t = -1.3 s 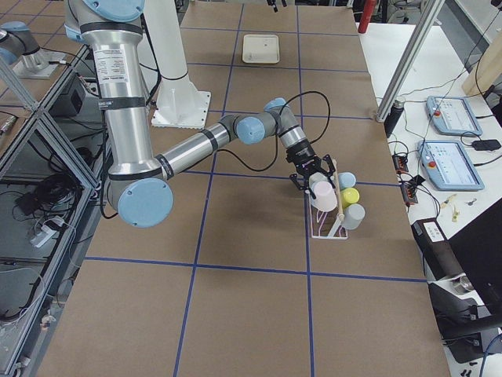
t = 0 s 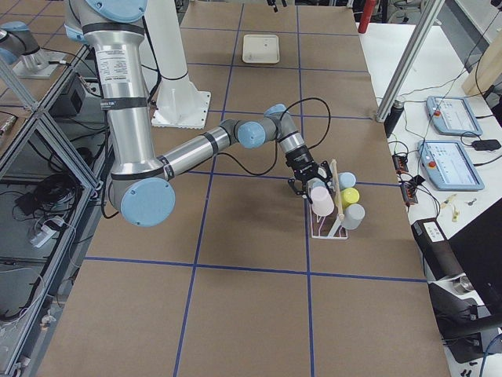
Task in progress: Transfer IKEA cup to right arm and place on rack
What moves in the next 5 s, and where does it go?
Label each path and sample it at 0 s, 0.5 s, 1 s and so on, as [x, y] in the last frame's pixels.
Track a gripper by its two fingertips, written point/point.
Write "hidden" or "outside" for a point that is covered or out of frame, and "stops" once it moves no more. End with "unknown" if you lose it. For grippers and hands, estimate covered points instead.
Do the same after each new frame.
robot's left gripper: [284, 9]/[276, 14] [284, 9]/[276, 14] [284, 9]/[276, 14] [284, 9]/[276, 14] [284, 9]/[276, 14] [284, 9]/[276, 14] [284, 9]/[276, 14] [283, 7]/[275, 12] [284, 2]/[277, 8] outside/[280, 3] outside/[268, 0]
robot's right gripper: [313, 204]/[330, 195] [312, 206]/[329, 197] [310, 206]/[327, 197] [308, 205]/[330, 194] [312, 196]/[335, 185] [313, 190]/[339, 184] [308, 193]/[334, 194] [299, 208]/[316, 225] [278, 232]/[281, 259] [265, 240]/[264, 268] [254, 244]/[251, 272]

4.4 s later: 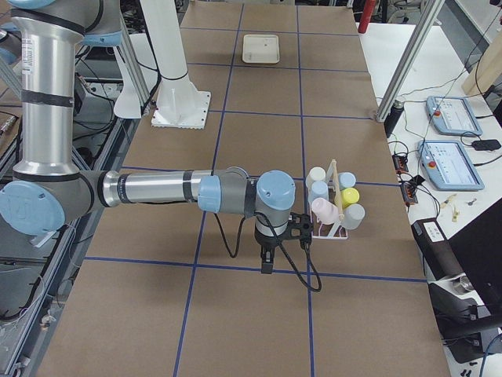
robot's left gripper: outside/[281, 3] outside/[270, 1] outside outside stops
robot's right gripper: [267, 240]/[266, 268] [255, 243]/[252, 271] [250, 246]/[246, 274] [251, 244]/[247, 272] [253, 239]/[250, 267] stops

